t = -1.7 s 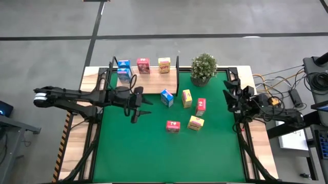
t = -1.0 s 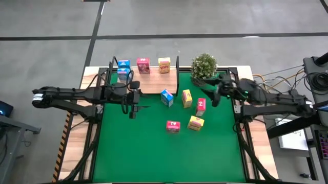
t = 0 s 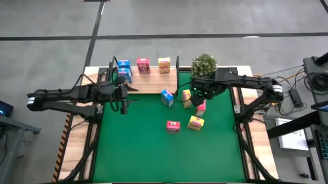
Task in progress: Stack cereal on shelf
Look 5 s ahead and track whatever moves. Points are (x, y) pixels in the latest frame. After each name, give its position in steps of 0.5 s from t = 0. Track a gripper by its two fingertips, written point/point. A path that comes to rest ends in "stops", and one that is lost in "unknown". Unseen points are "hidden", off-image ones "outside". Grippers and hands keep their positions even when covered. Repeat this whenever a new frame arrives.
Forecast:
pink cereal box: (201, 107) (201, 107) (201, 107) (201, 107) (202, 107) (202, 107) (197, 101) (184, 92) (168, 84) (155, 77) (150, 76)
robot's left gripper: (139, 91)/(139, 98) (139, 94)/(140, 101) (139, 93)/(140, 100) (139, 93)/(140, 100) (139, 93)/(140, 100) (139, 93)/(140, 100) (139, 93)/(140, 100) (139, 93)/(140, 100) (138, 92)/(139, 99) (132, 89)/(133, 97) (132, 89)/(133, 97)
robot's right gripper: (196, 102)/(204, 97) (193, 107)/(202, 102) (192, 109)/(201, 105) (195, 109)/(201, 107) (195, 110)/(201, 107) (196, 109)/(201, 106) (200, 101)/(205, 100) (187, 90)/(191, 89) (171, 82)/(175, 78) (155, 75)/(157, 69) (147, 81)/(148, 75)

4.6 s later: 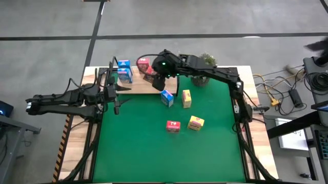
robot's right gripper: (152, 75)/(154, 69) (147, 82)/(148, 76) (145, 80)/(147, 72) (144, 77)/(146, 69) (151, 87)/(151, 87) (150, 83)/(150, 83) (148, 80)/(148, 80) (145, 79)/(145, 79) (150, 82)/(150, 82) (148, 74)/(148, 74) (150, 70)/(150, 70)

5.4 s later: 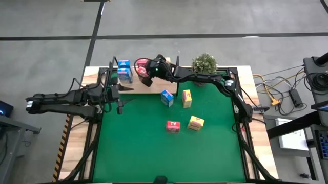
robot's right gripper: (144, 67)/(144, 67) (147, 74)/(147, 74) (149, 68)/(149, 68) (146, 76)/(146, 76) (145, 74)/(145, 74) (146, 72)/(146, 72) (149, 76)/(149, 76) (149, 68)/(149, 68) stops

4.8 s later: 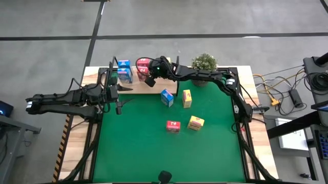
robot's right gripper: (147, 68)/(147, 68) (148, 70)/(148, 70) (148, 69)/(148, 69) (148, 68)/(148, 68) (147, 67)/(147, 67) (148, 71)/(148, 71) (169, 94)/(169, 94) (182, 97)/(183, 96) (181, 100)/(188, 95) stops

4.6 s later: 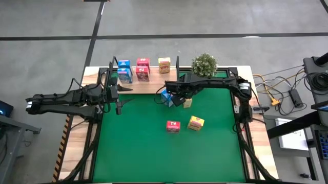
yellow cereal box: (187, 99) (187, 98) (187, 98) (188, 94) (188, 84) (176, 73) (164, 73) hidden (164, 73) stops
robot's right gripper: (181, 99)/(186, 96) (181, 98)/(187, 93) (181, 98)/(187, 93) (183, 98)/(187, 95) (187, 89)/(192, 86) (171, 73)/(174, 69) (159, 74)/(160, 69) stops

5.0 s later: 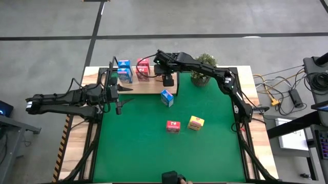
robot's right gripper: (162, 75)/(161, 68) (156, 72)/(156, 65) (151, 68)/(151, 68) (152, 69)/(152, 69) (153, 68)/(153, 68) (154, 68)/(154, 68) (155, 68)/(155, 68) (154, 65)/(154, 65) (158, 57)/(158, 57) stops

